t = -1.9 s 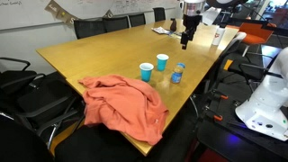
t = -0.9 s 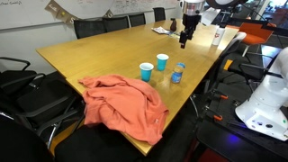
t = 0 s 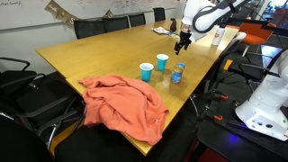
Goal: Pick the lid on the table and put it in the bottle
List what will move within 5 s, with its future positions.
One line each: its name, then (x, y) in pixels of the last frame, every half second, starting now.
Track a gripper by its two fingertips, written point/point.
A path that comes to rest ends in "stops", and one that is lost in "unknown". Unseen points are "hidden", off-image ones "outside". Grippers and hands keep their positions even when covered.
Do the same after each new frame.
blue lid: (181, 66) (181, 66) (181, 66) (181, 66) (181, 66) (181, 66) (181, 66) (181, 66) (181, 65) (181, 64) (181, 56)
gripper: (185, 50)/(177, 54) (188, 55)/(180, 58) (189, 57)/(181, 60) (188, 59)/(180, 62) (186, 62)/(178, 64) (185, 63)/(177, 64) (184, 64)/(176, 65) (184, 65)/(176, 66) (184, 66)/(177, 67) (184, 66)/(177, 67) (183, 57)/(177, 58)

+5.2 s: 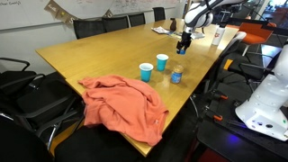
blue lid: (181, 52) (181, 53) (181, 55) (183, 55) (185, 55) (184, 58) (184, 62) (183, 65) (181, 66) stops
gripper: (184, 52)/(178, 54) (182, 51)/(180, 53) (182, 55)/(181, 58) (183, 54)/(182, 58) (186, 53)/(184, 57) (186, 58)/(184, 62) (185, 62)/(183, 66) (184, 64)/(182, 68) (182, 65)/(180, 69) stops

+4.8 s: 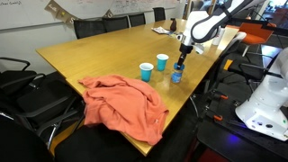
gripper: (180, 65)/(178, 69) (180, 65)/(178, 70) (180, 65)/(178, 70) (181, 65)/(179, 69) (181, 65)/(179, 70) (181, 65)/(179, 70) (181, 65)/(179, 70) (182, 65)/(179, 70) (182, 64)/(179, 70) (182, 58)/(180, 62) (182, 61)/(182, 62)

